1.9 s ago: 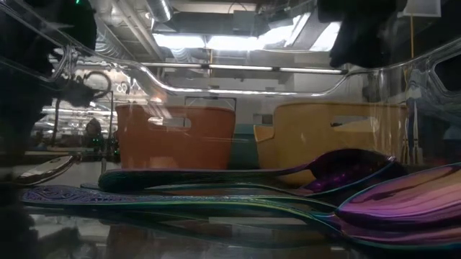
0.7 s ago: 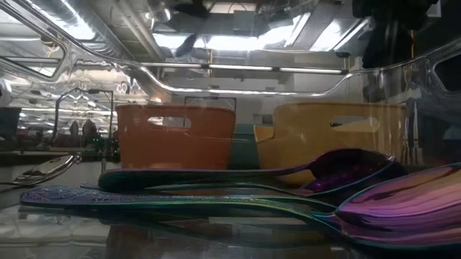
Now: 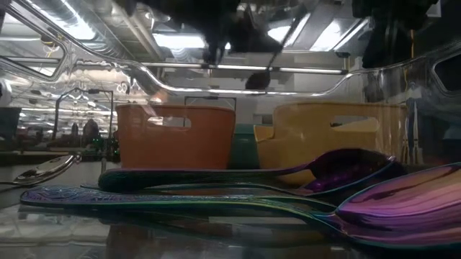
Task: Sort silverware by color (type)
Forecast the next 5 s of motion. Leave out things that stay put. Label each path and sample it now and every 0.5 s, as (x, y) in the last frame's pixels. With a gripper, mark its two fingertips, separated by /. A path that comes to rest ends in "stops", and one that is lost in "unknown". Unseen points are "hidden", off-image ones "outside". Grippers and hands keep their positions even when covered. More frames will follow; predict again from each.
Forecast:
blue-handled spoon: (274, 58) (292, 92) (291, 96) (291, 97) (291, 98) (291, 99) hidden hidden hidden hidden hidden
robot's left gripper: (281, 47)/(281, 47) (293, 95)/(293, 95) (291, 101)/(291, 101) (291, 103)/(291, 103) (291, 103)/(291, 103) (290, 102)/(289, 104) (290, 101)/(290, 105) (295, 89)/(295, 92) (284, 34)/(286, 33) (247, 1)/outside (125, 22)/(130, 11)

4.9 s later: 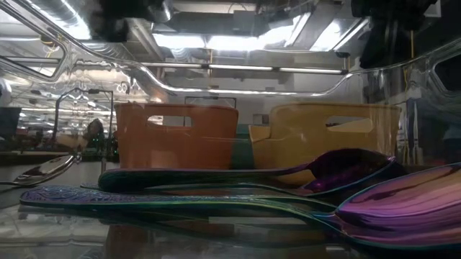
clear plastic bin: (234, 147) (234, 147) (234, 147) (243, 149) (246, 149) (246, 149) (246, 149) (254, 149) (259, 150) stops
robot's left gripper: (160, 21)/(164, 10) (12, 34)/(25, 25) outside outside outside outside outside outside outside/(4, 181) outside outside

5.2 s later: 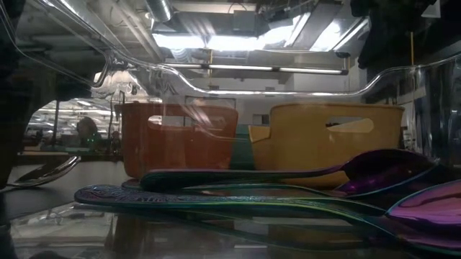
shiny silver spoon: (42, 173) (37, 135) (93, 99) (149, 63) (170, 83) (173, 114) (173, 122) (173, 122) (173, 122) hidden hidden
robot's left gripper: outside outside (104, 51)/(104, 51) (191, 62)/(191, 62) (195, 103)/(195, 103) (194, 141)/(194, 141) (197, 157)/(198, 157) (198, 158)/(199, 157) (198, 158)/(199, 157) (198, 157)/(200, 156) (196, 156)/(203, 155)

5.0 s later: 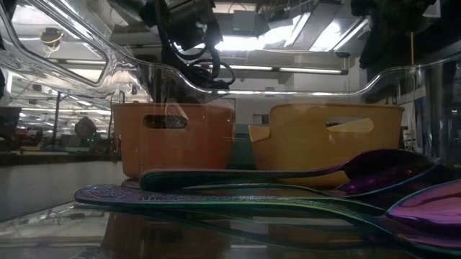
robot's left gripper: (196, 156)/(203, 155) (203, 126)/(210, 123) (216, 95)/(222, 90) stops
robot's right gripper: (362, 62)/(362, 66) (394, 59)/(392, 65) (420, 66)/(416, 74) outside outside outside outside outside outside outside outside

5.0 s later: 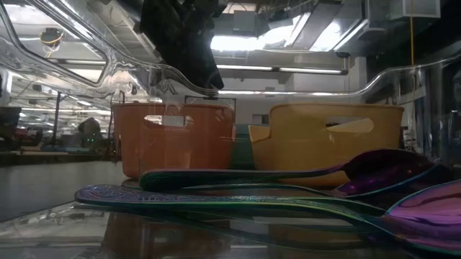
orange-handled spoon: hidden hidden hidden hidden hidden hidden hidden hidden hidden (431, 129) (400, 91)
robot's left gripper: (216, 93)/(222, 88) (216, 93)/(223, 88) (217, 92)/(224, 87) (217, 92)/(224, 87) (217, 92)/(224, 87) (217, 92)/(224, 87) (217, 92)/(224, 87) (217, 92)/(224, 87) (217, 92)/(224, 87) (246, 60)/(252, 52) (262, 31)/(268, 20)
robot's right gripper: outside outside outside outside outside outside outside outside outside (456, 138)/(456, 138) (399, 86)/(399, 86)

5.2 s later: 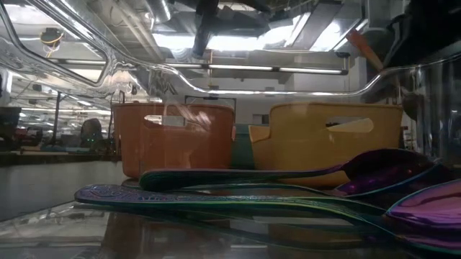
orange-handled spoon: (388, 76) (377, 67) (373, 65) (369, 62) (363, 57) (357, 51) (344, 41) (318, 23) (302, 9) (300, 3) hidden
robot's left gripper: (265, 23)/(270, 12) (281, 30)/(287, 19) (313, 19)/(320, 8) (337, 21)/(346, 12) (336, 21)/(345, 12) (329, 20)/(337, 11) (281, 1)/outside outside outside outside outside
robot's right gripper: (384, 75)/(384, 75) (373, 66)/(373, 66) (364, 59)/(364, 59) (361, 56)/(361, 56) (361, 56)/(361, 56) (354, 44)/(354, 44) (339, 37)/(339, 37) (310, 10)/(310, 10) outside outside outside

